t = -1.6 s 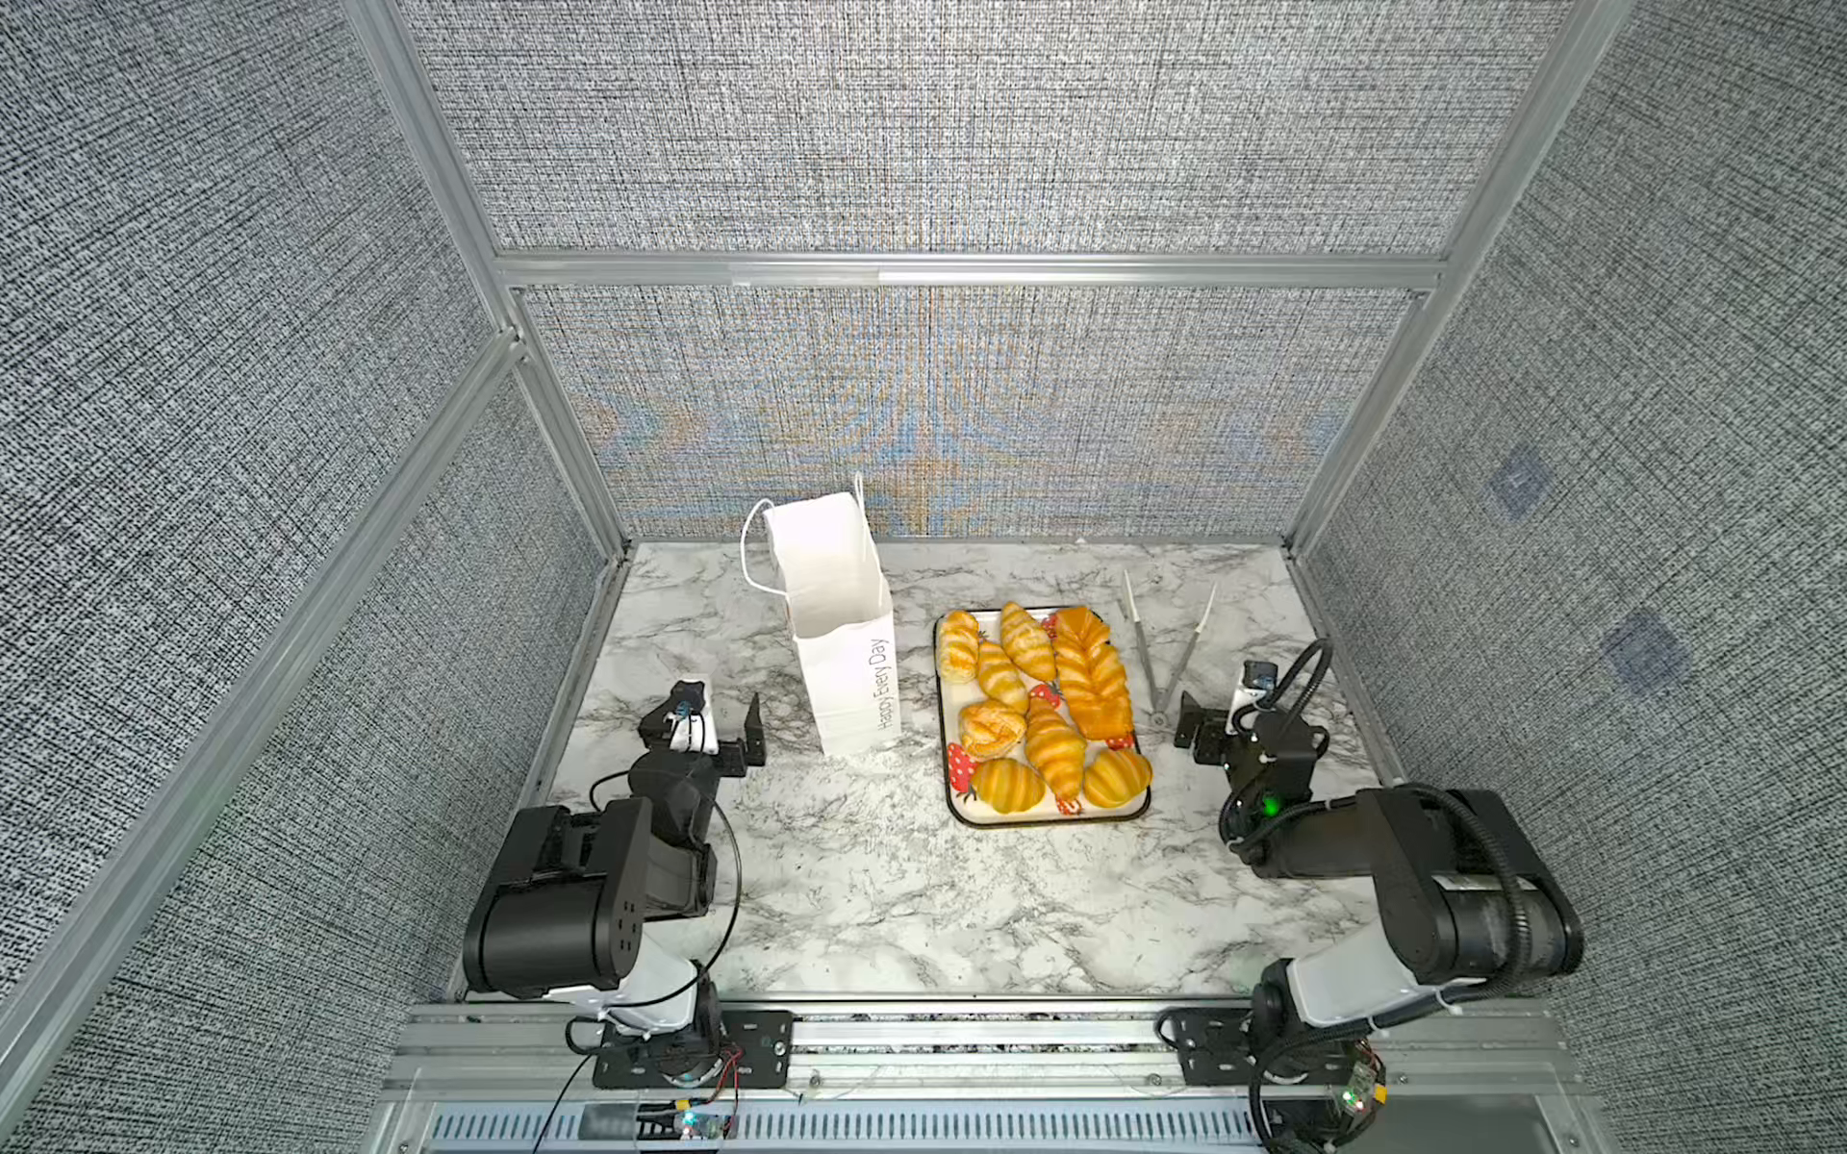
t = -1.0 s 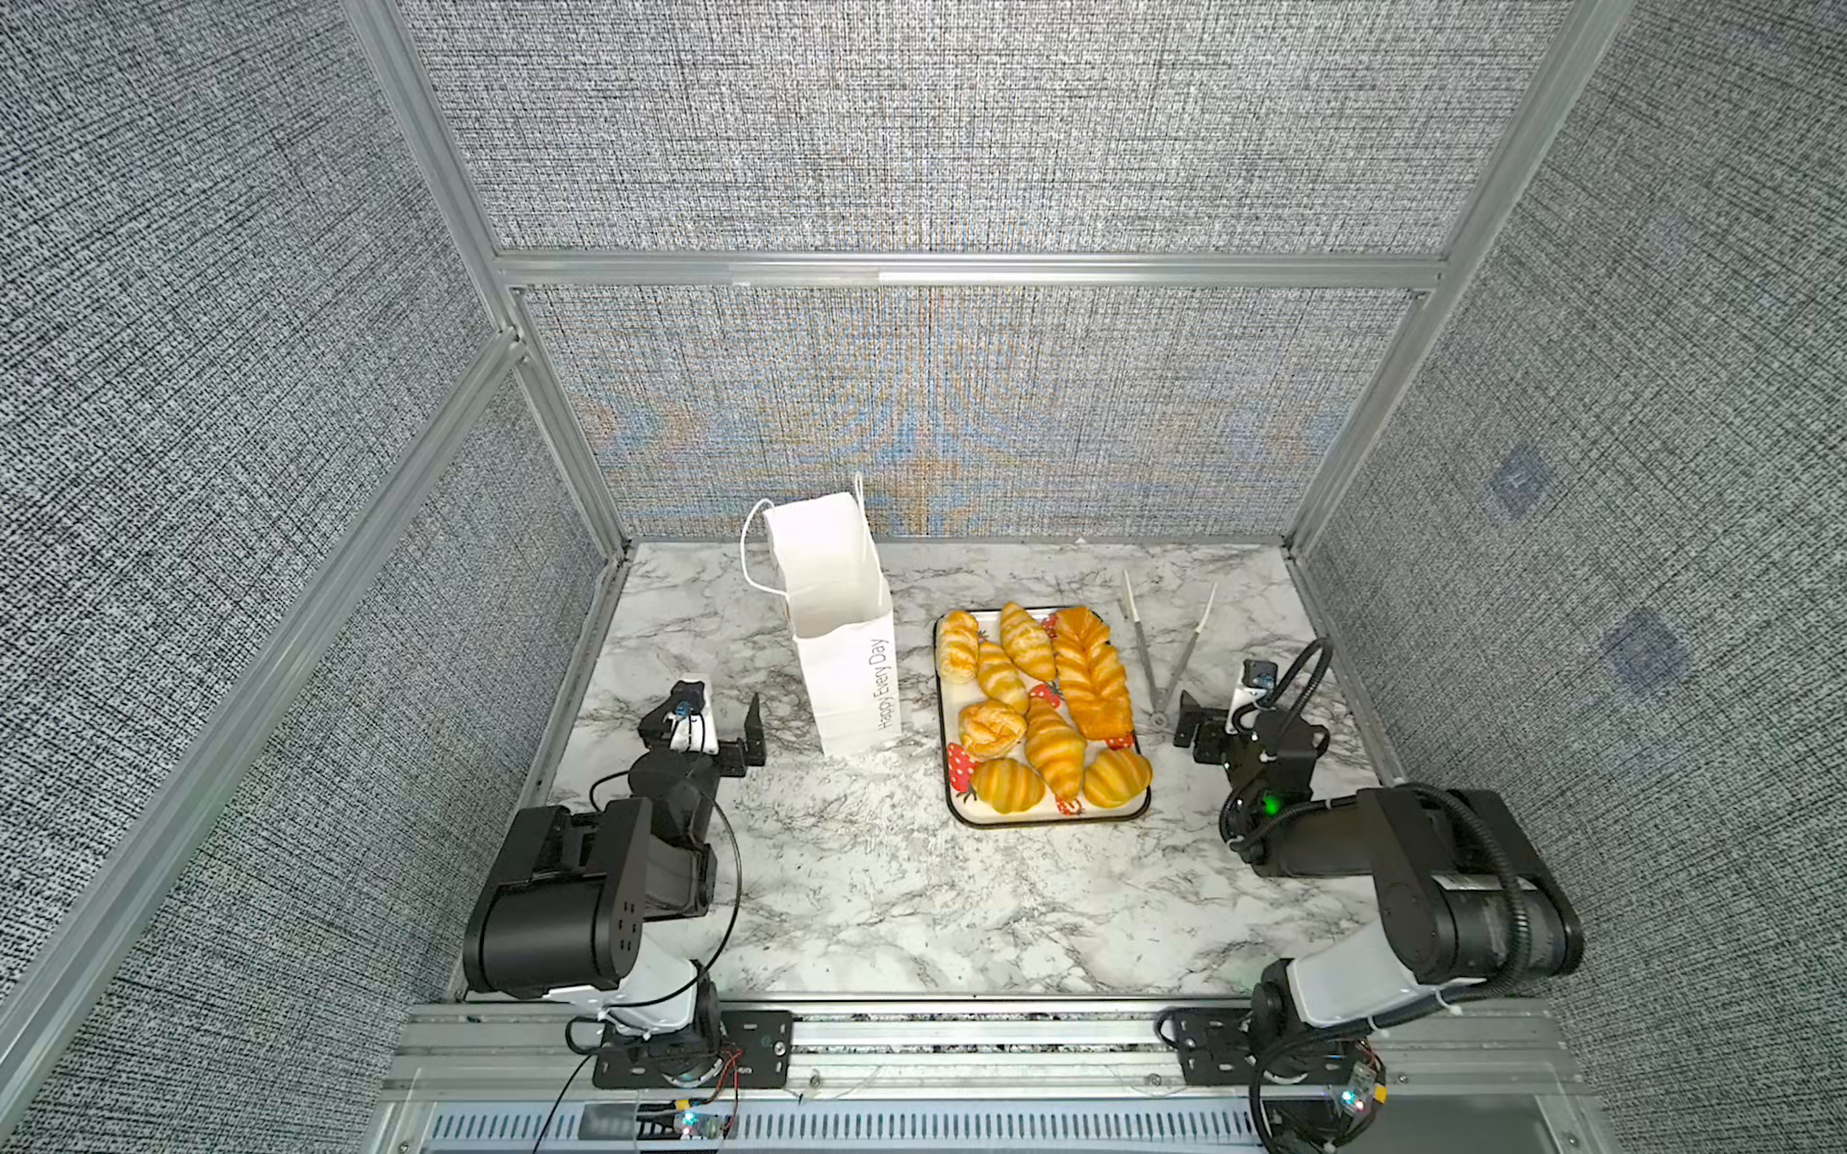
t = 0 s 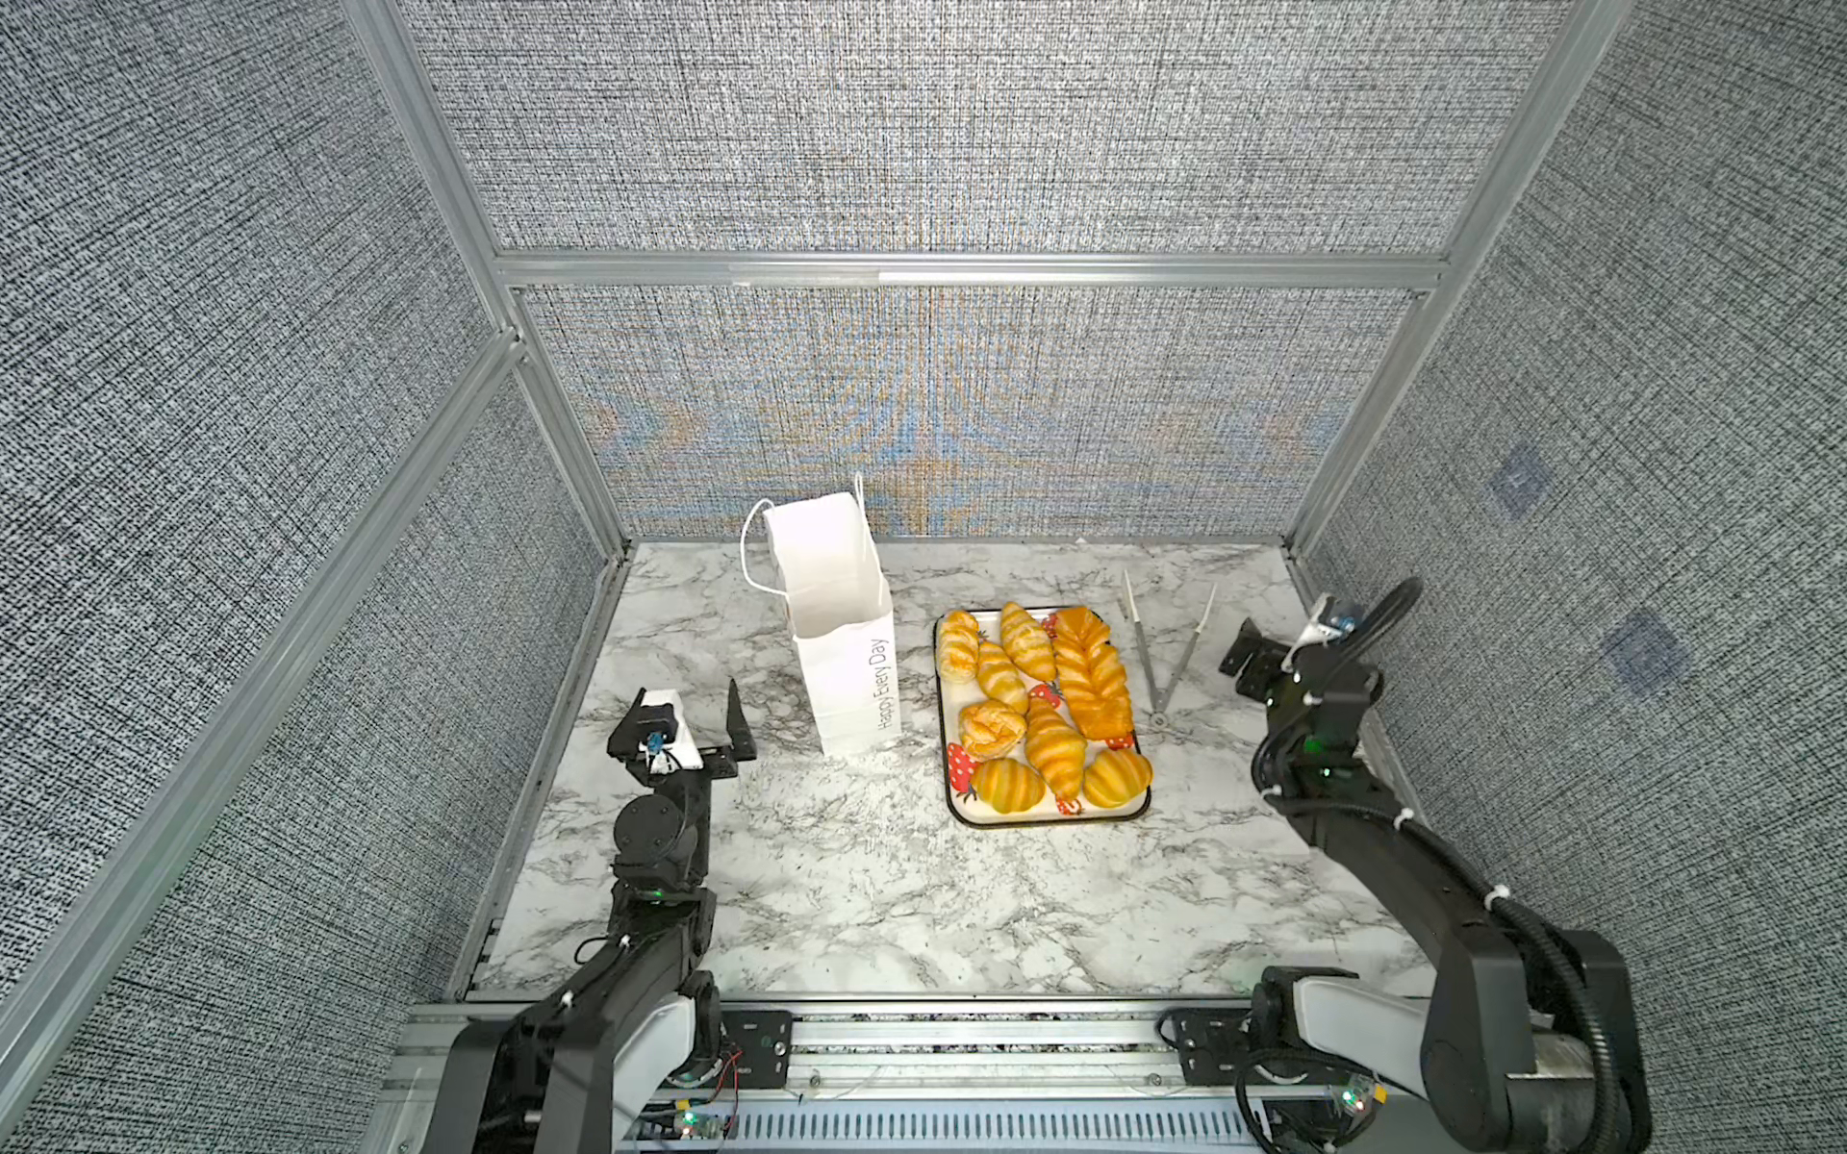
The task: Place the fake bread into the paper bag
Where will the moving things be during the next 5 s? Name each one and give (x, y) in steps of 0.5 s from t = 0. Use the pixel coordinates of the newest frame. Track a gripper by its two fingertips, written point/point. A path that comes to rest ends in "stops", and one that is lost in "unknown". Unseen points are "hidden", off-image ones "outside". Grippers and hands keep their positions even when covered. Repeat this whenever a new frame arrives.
left gripper: (641, 687)/(733, 678) (691, 613)/(762, 597) (730, 572)/(779, 557) (753, 582)/(777, 580) (762, 597)/(774, 600) (748, 605)/(759, 608) (748, 616)/(759, 619) stops
right gripper: (1247, 617)/(1325, 612) (1225, 619)/(1298, 621) (1208, 623)/(1277, 629) (1199, 629)/(1266, 635) (1186, 638)/(1252, 646) (1172, 640)/(1239, 646) (1156, 638)/(1223, 643) (1137, 638)/(1206, 640) (1126, 640)/(1195, 640) stops

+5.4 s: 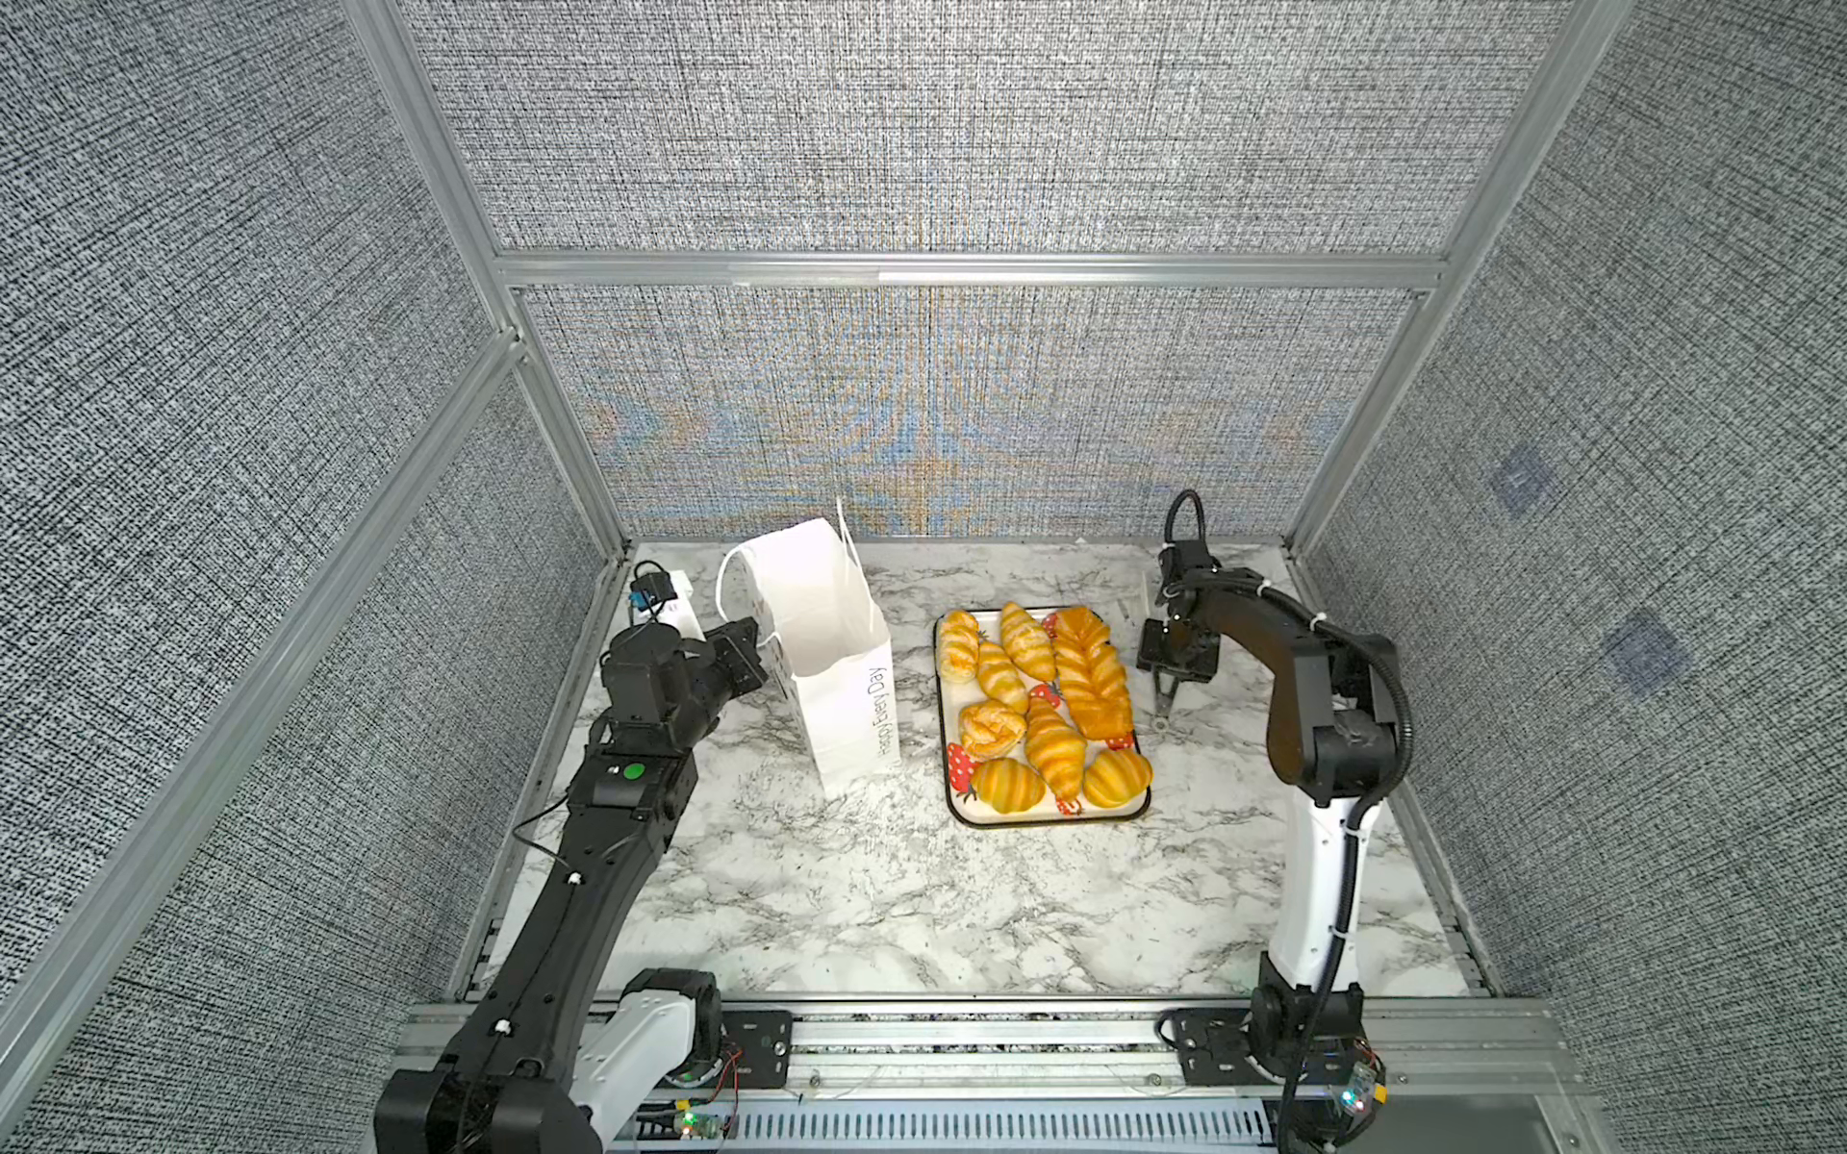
tongs with white slotted tips: (1169, 646) (1189, 626) (1195, 620) (1185, 635) (1155, 653) (1130, 672) (1134, 692) (1137, 695) (1137, 695) (1142, 663) (1147, 619)
long braided bread loaf: (1091, 672) (1091, 672) (1091, 672) (1091, 672) (1091, 672) (1091, 672) (1091, 672) (1091, 672) (1091, 672) (1090, 637) (1089, 577)
right gripper: (1143, 649)/(1189, 649) (1163, 635)/(1209, 635) (1169, 629)/(1215, 629) (1162, 643)/(1208, 641) (1141, 666)/(1181, 654) (1123, 689)/(1157, 668) (1126, 707)/(1157, 684) (1128, 707)/(1157, 686) (1131, 705)/(1155, 689) (1135, 679)/(1160, 664) (1136, 644)/(1164, 628)

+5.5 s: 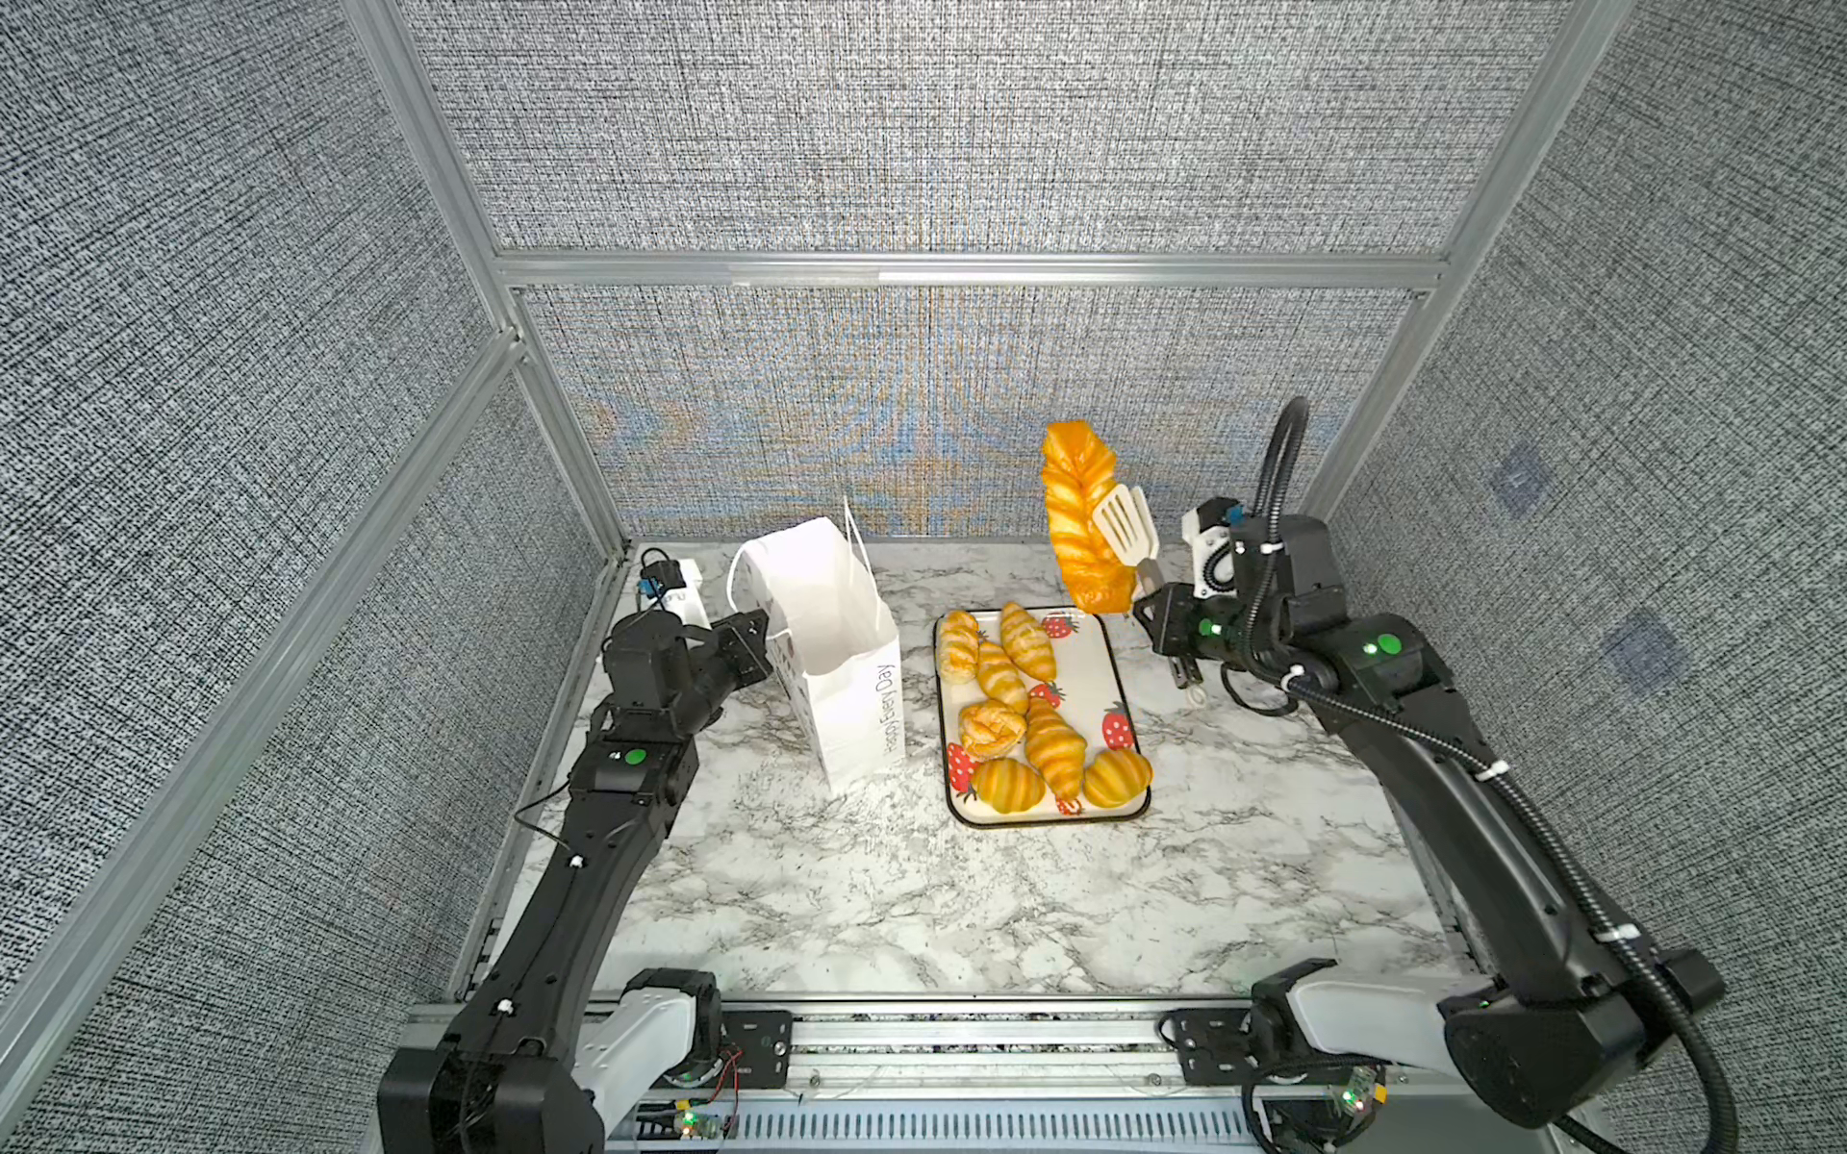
tongs with white slotted tips: (1151, 574) (1079, 534) (973, 534) (886, 560) (884, 586) (900, 600) (903, 609) (906, 612) (910, 612) (912, 601) (925, 571)
long braided bread loaf: (1088, 516) (998, 467) (874, 464) (785, 508) (786, 547) (811, 565) (814, 574) (820, 577) (838, 618) (857, 674) (857, 684)
right gripper: (1137, 609)/(1169, 591) (1068, 577)/(1108, 560) (964, 574)/(998, 554) (883, 603)/(918, 580) (879, 624)/(911, 601) (892, 635)/(923, 612) (895, 640)/(926, 617) (895, 643)/(926, 620) (897, 645)/(933, 616) (897, 637)/(937, 607) (910, 609)/(954, 584)

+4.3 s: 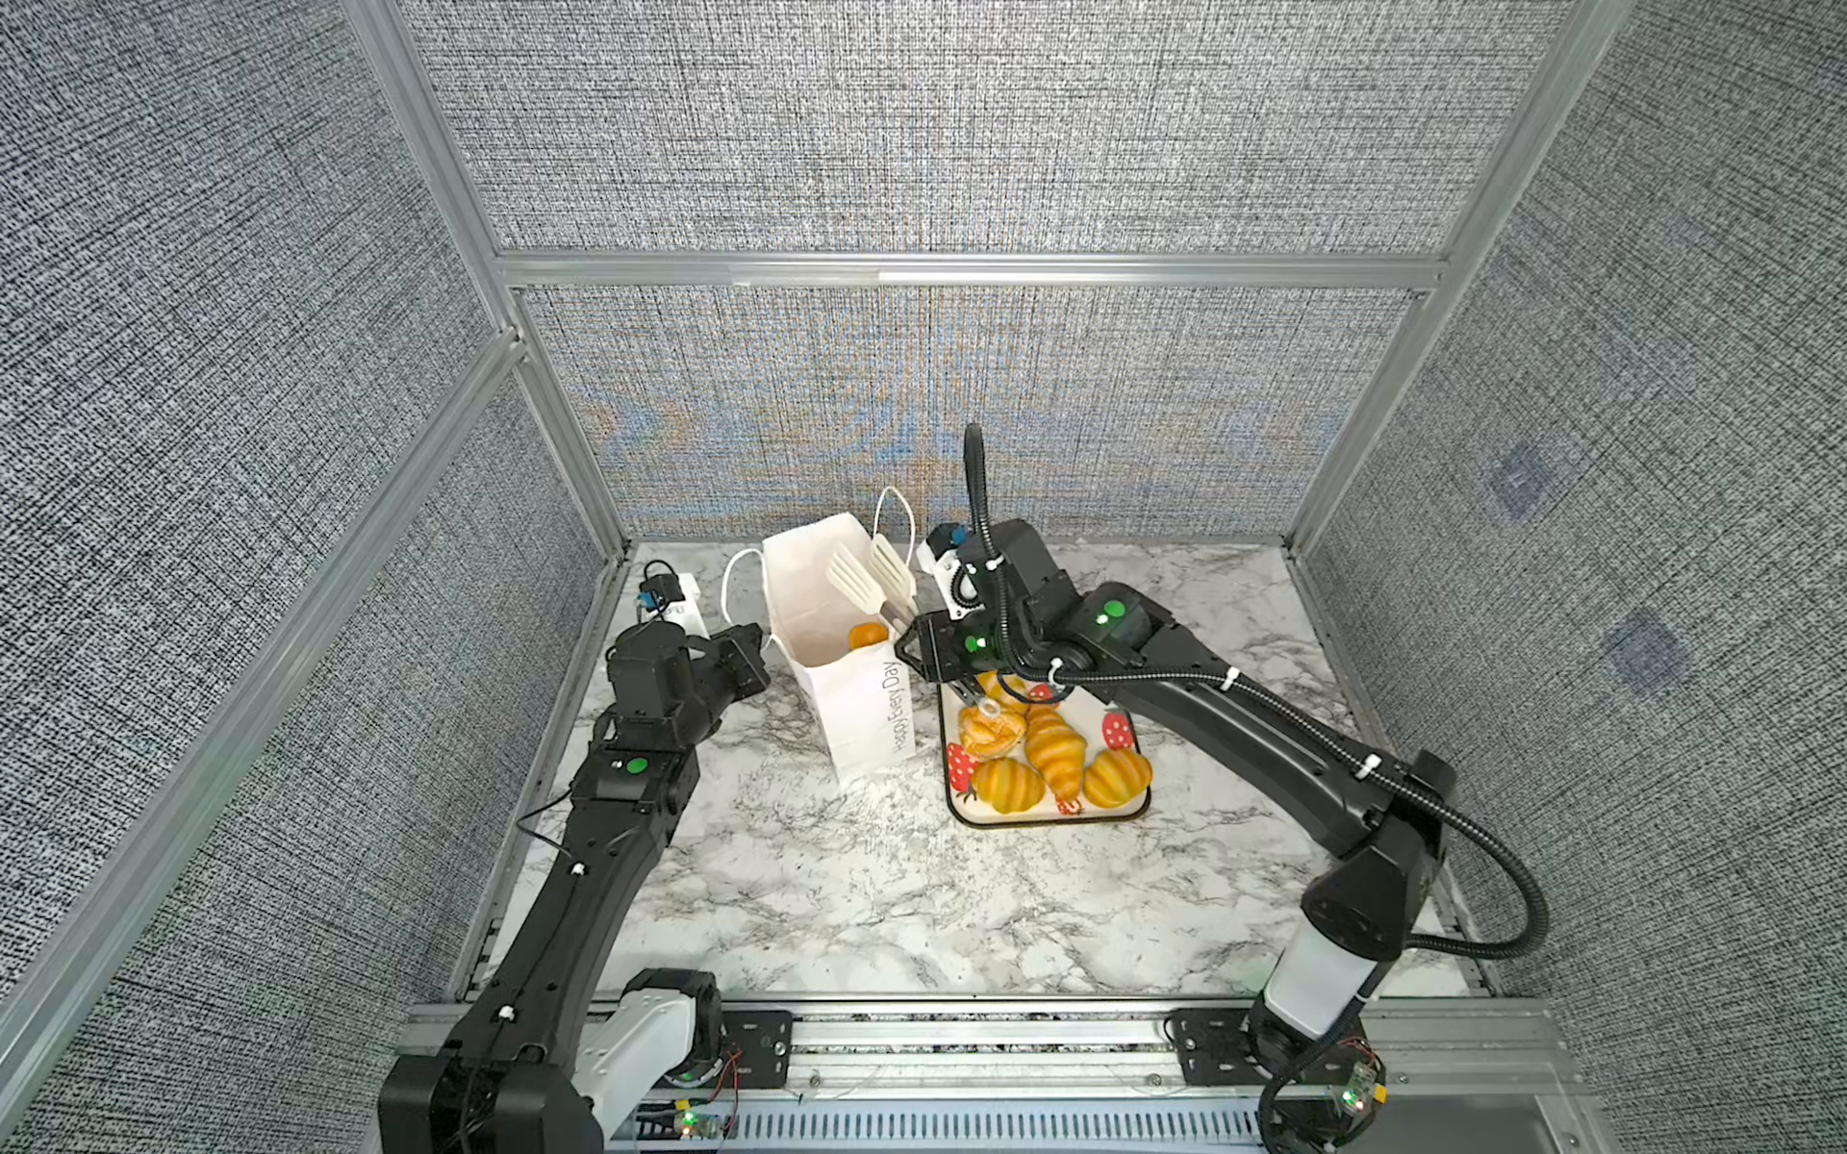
tongs with white slotted tips: (912, 612) (912, 581) (967, 550) (1058, 550) (1090, 578) (1084, 608) (1075, 635) (1063, 651) stops
right gripper: (897, 646)/(935, 615) (897, 618)/(940, 592) (952, 590)/(996, 569) (1038, 586)/(1084, 570) (1070, 606)/(1113, 591) (1066, 627)/(1107, 611) (1061, 650)/(1098, 631) (1051, 667)/(1086, 645) stops

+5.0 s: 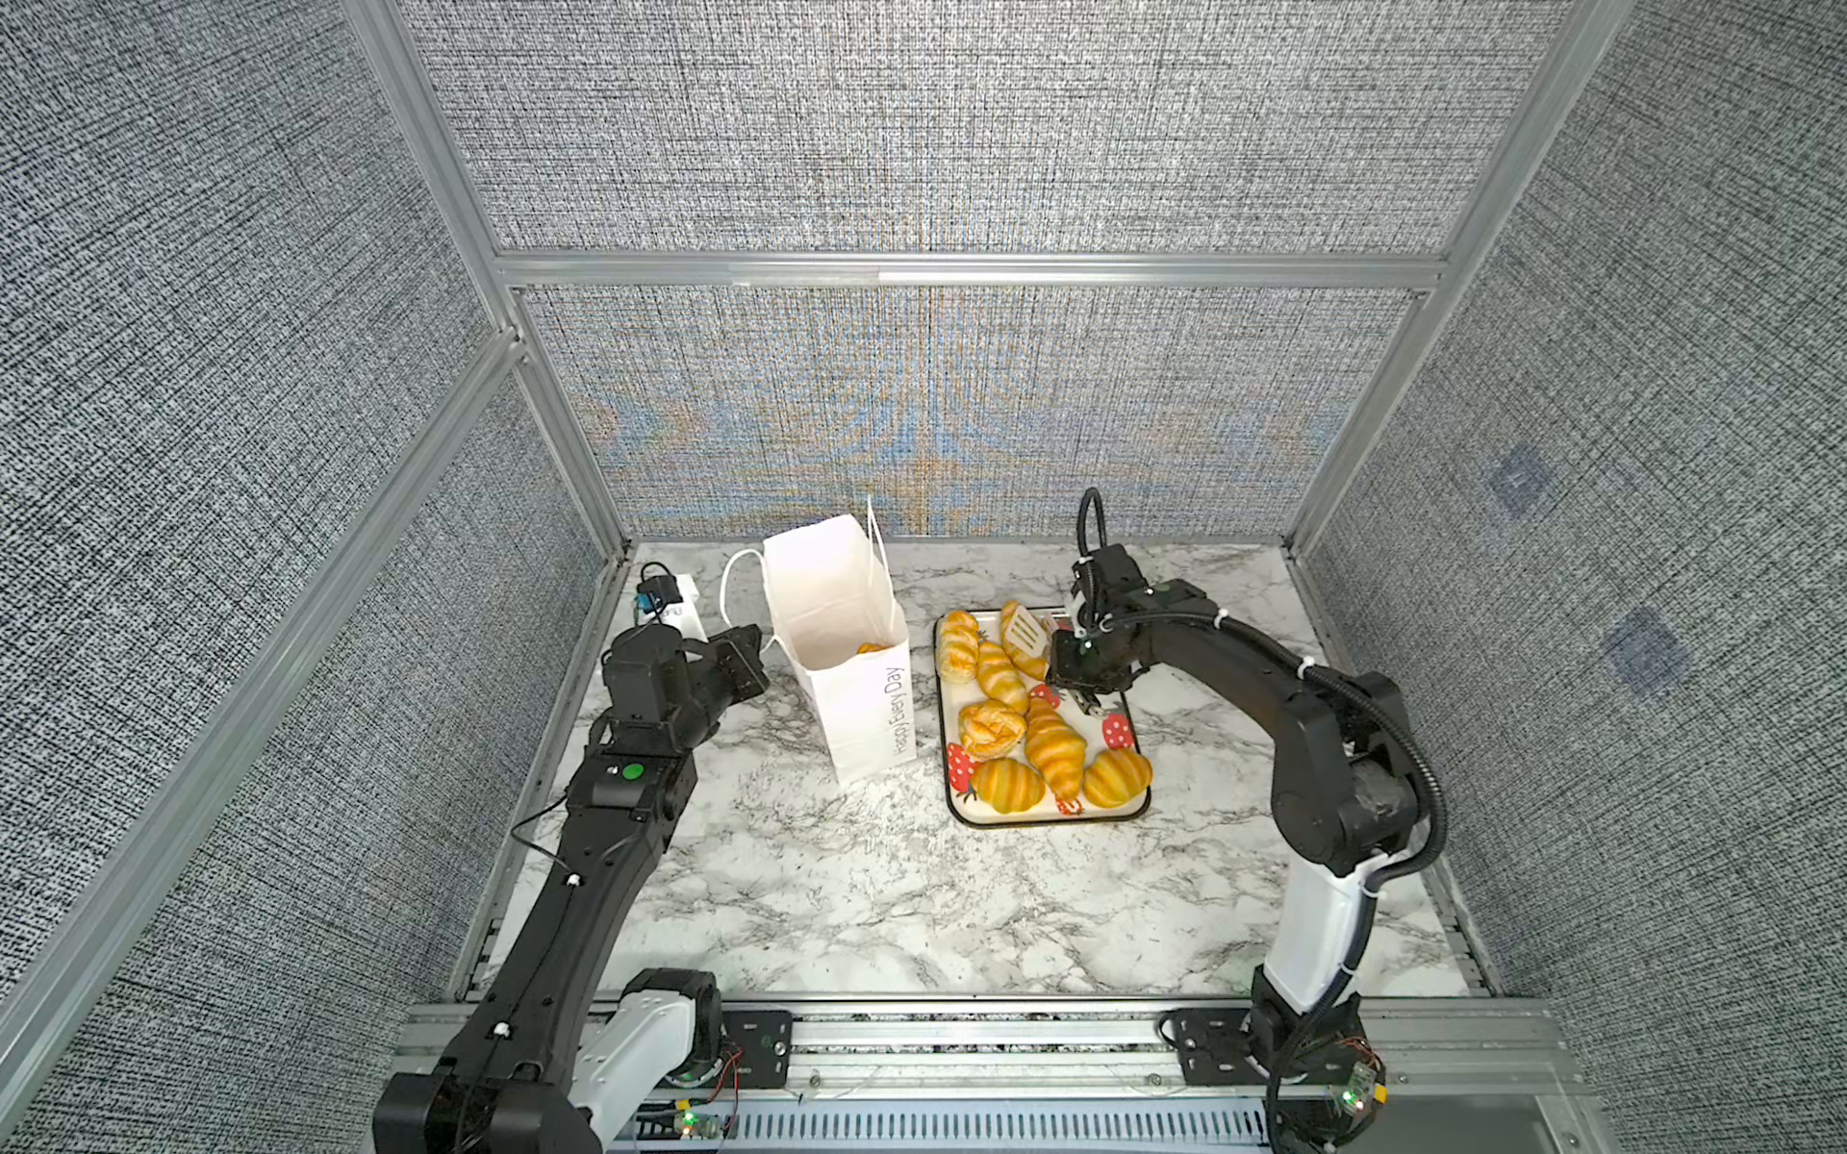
tongs with white slotted tips: (1059, 658) (1062, 626) (1061, 592) (1026, 561) (966, 558) (913, 574) (887, 592) (890, 602) (898, 610) (912, 613) (913, 615)
small oval striped bread: (1025, 638) (1025, 599) (1018, 558) (966, 514) (896, 503) (838, 524) (811, 550) (819, 562) (833, 570) (851, 574) (854, 578)
right gripper: (1050, 669)/(1074, 652) (1054, 644)/(1080, 626) (1051, 617)/(1081, 599) (1016, 597)/(1049, 577) (964, 602)/(999, 580) (916, 622)/(951, 597) (890, 638)/(925, 612) (892, 642)/(925, 617) stops

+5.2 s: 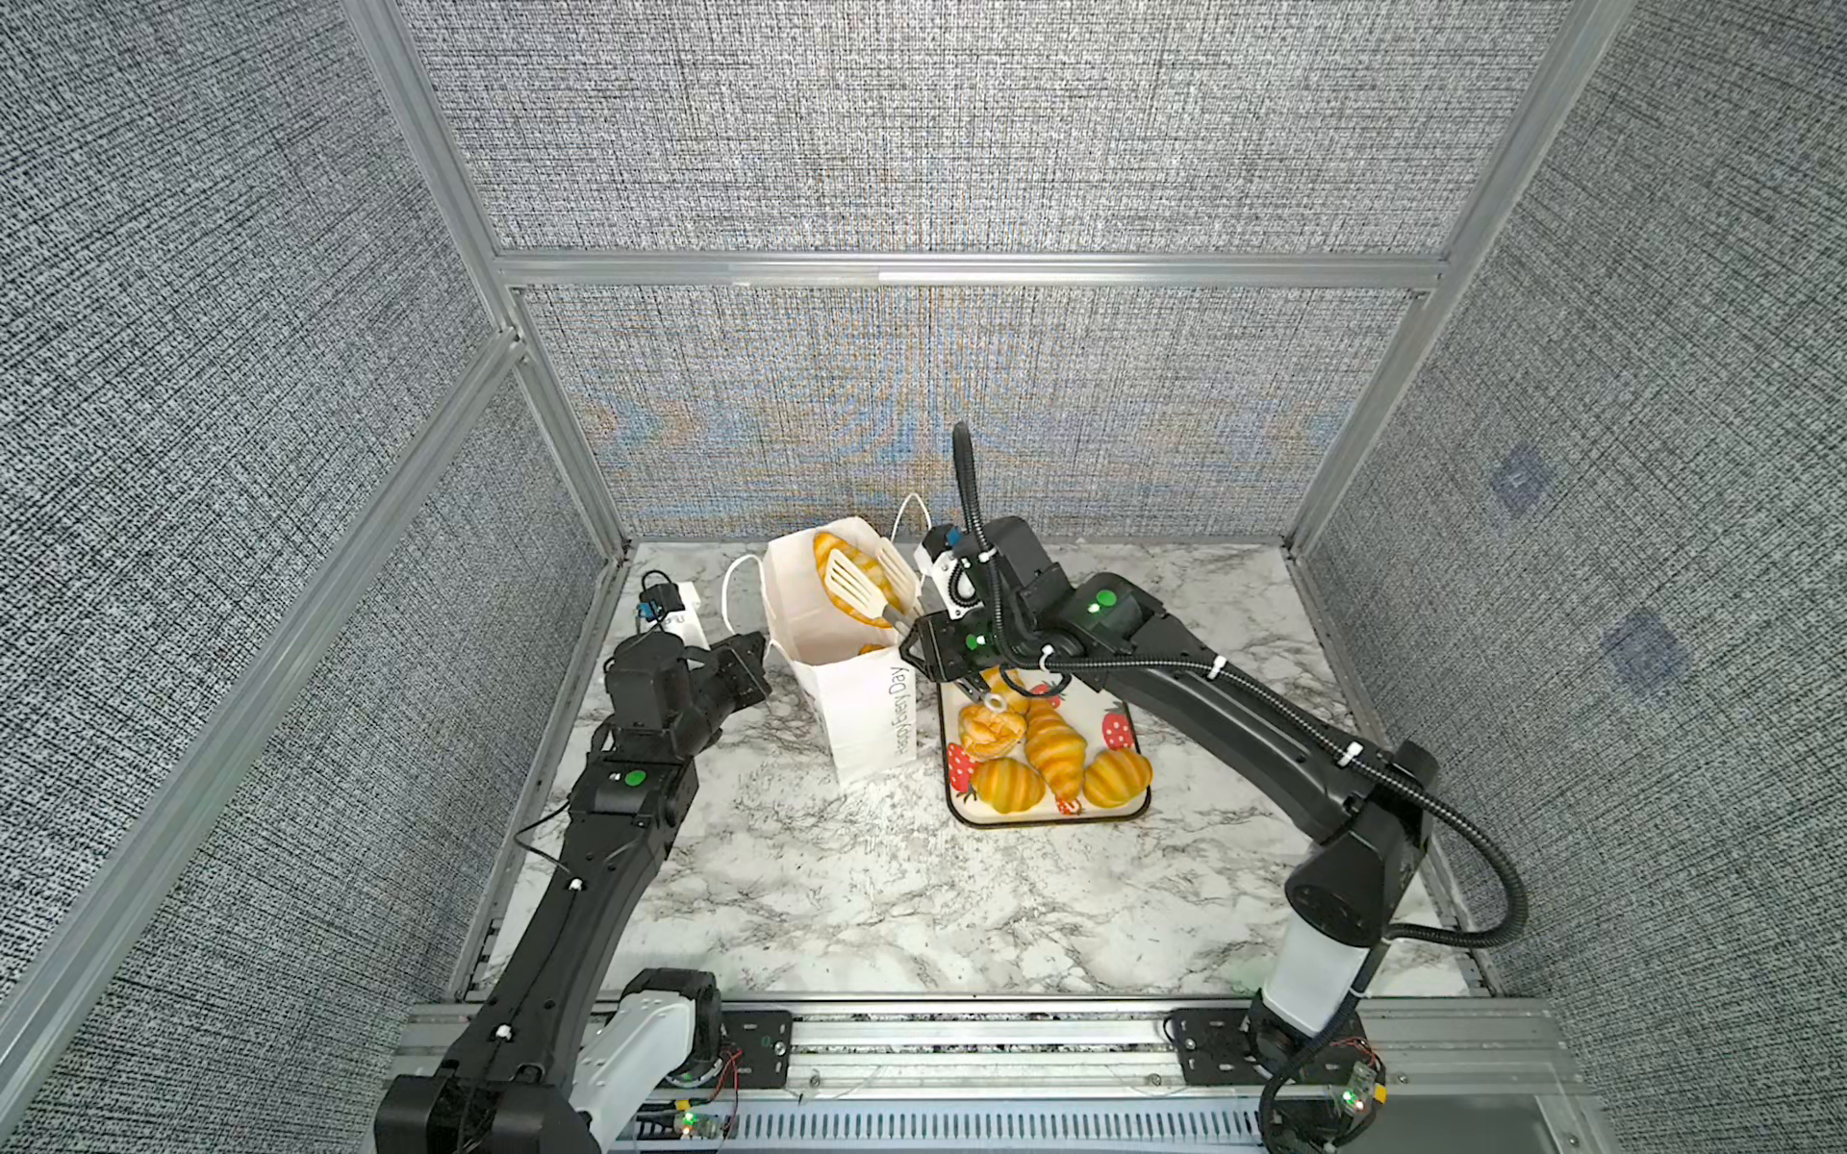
tongs with white slotted tips: (912, 617) (912, 617) (912, 600) (923, 568) (996, 548) (1039, 554) (1049, 572) (1031, 598) (1015, 619) (1004, 633) (996, 643)
small oval striped bread: (854, 580) (828, 672) (846, 675) stops
right gripper: (900, 649)/(938, 620) (897, 652)/(944, 615) (900, 635)/(947, 600) (912, 606)/(964, 577) (975, 591)/(1027, 565) (1017, 587)/(1069, 568) (1025, 598)/(1075, 579) (1008, 620)/(1054, 596) (994, 639)/(1036, 612) (984, 652)/(1024, 624) (975, 661)/(1016, 632)

